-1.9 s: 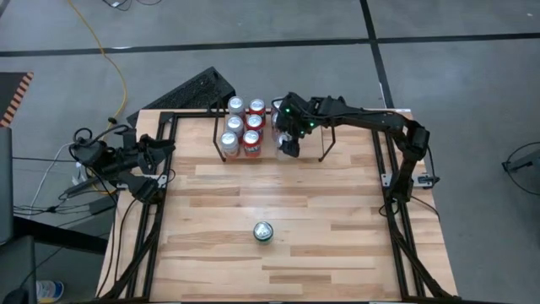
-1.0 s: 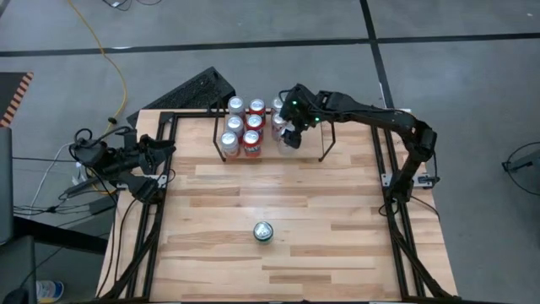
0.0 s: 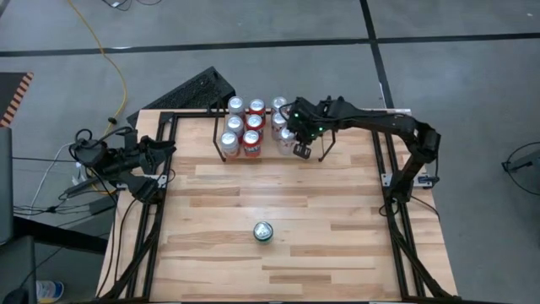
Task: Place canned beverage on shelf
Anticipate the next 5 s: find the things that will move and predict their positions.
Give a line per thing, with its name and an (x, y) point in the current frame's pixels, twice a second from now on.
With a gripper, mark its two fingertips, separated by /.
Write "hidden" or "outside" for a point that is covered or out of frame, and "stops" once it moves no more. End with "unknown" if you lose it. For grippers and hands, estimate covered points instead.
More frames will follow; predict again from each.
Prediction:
robot's left gripper: (176, 141)/(177, 148) (176, 141)/(177, 148) (176, 141)/(177, 147) (176, 141)/(177, 147) (176, 141)/(177, 148) (176, 141)/(177, 147) (177, 144)/(178, 151) (178, 146)/(179, 153) (184, 154)/(185, 163) stops
robot's right gripper: (296, 139)/(296, 138) (288, 138)/(288, 138) (292, 146)/(292, 145) (285, 146)/(285, 146) (282, 144)/(282, 143) (283, 162)/(283, 161) (271, 217)/(265, 197) (262, 246)/(254, 223) stops

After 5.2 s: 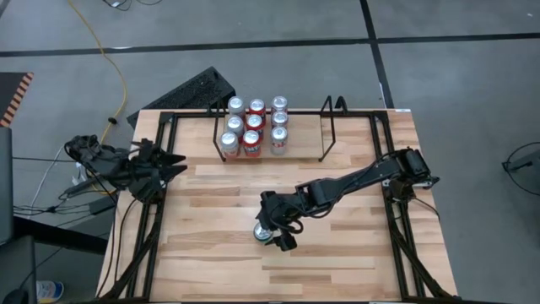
green soda can: (263, 233) (263, 235) (261, 225) (259, 215) (257, 209) (255, 209) (255, 209) (256, 209) (256, 209) (256, 209) (272, 178)
robot's left gripper: (187, 157)/(188, 167) (187, 157)/(188, 167) (187, 157)/(188, 166) (200, 168)/(203, 179) (219, 177)/(223, 195) (232, 183)/(233, 203) (244, 188)/(242, 209) (255, 196)/(251, 216) (261, 196)/(258, 216) (260, 198)/(258, 215) (273, 181)/(270, 198)
robot's right gripper: (265, 243)/(257, 220) (265, 247)/(257, 225) (263, 233)/(261, 217) (258, 218)/(261, 205) (256, 213)/(261, 200) (252, 214)/(258, 195) (263, 209)/(267, 187) (311, 208)/(319, 185) (319, 212)/(330, 190) (321, 214)/(333, 193) (324, 208)/(335, 187)

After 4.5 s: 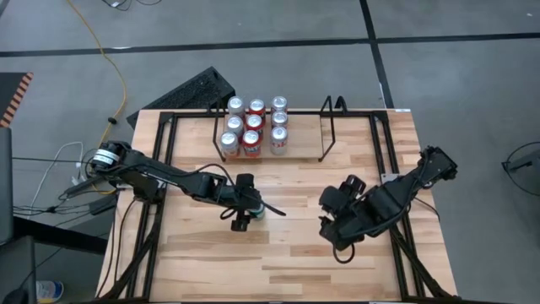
green soda can: (256, 209) (272, 178) (288, 152) (306, 144) (305, 143) (303, 139) stops
robot's left gripper: (260, 198)/(258, 215) (273, 181)/(270, 198) (290, 140)/(289, 158) (313, 129)/(307, 146) (313, 134)/(305, 148) (310, 129)/(302, 142) (306, 132)/(297, 145) (308, 127)/(299, 143) (301, 102)/(295, 124) (230, 76)/(230, 106) (156, 75)/(149, 103)
robot's right gripper: (321, 214)/(333, 193) (324, 208)/(335, 187) (330, 202)/(340, 181) (333, 208)/(342, 187) (336, 214)/(345, 193) (337, 214)/(348, 194) (335, 210)/(347, 191) (334, 207)/(346, 189) (325, 183)/(339, 165) (323, 143)/(336, 123) (363, 107)/(370, 88)

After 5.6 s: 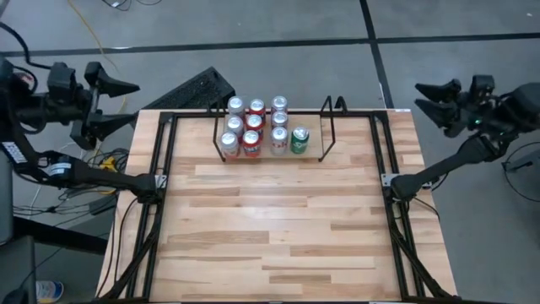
robot's left gripper: (144, 86)/(141, 112) (167, 116)/(163, 136) (176, 136)/(172, 148) (200, 149)/(199, 163) (212, 165)/(210, 179) (211, 162)/(211, 177) (213, 166)/(213, 180) stops
robot's right gripper: (416, 100)/(416, 86) (416, 121)/(410, 107) (389, 135)/(387, 121) (360, 160)/(359, 145) (351, 167)/(353, 149) (345, 169)/(349, 151) (339, 175)/(343, 157) stops

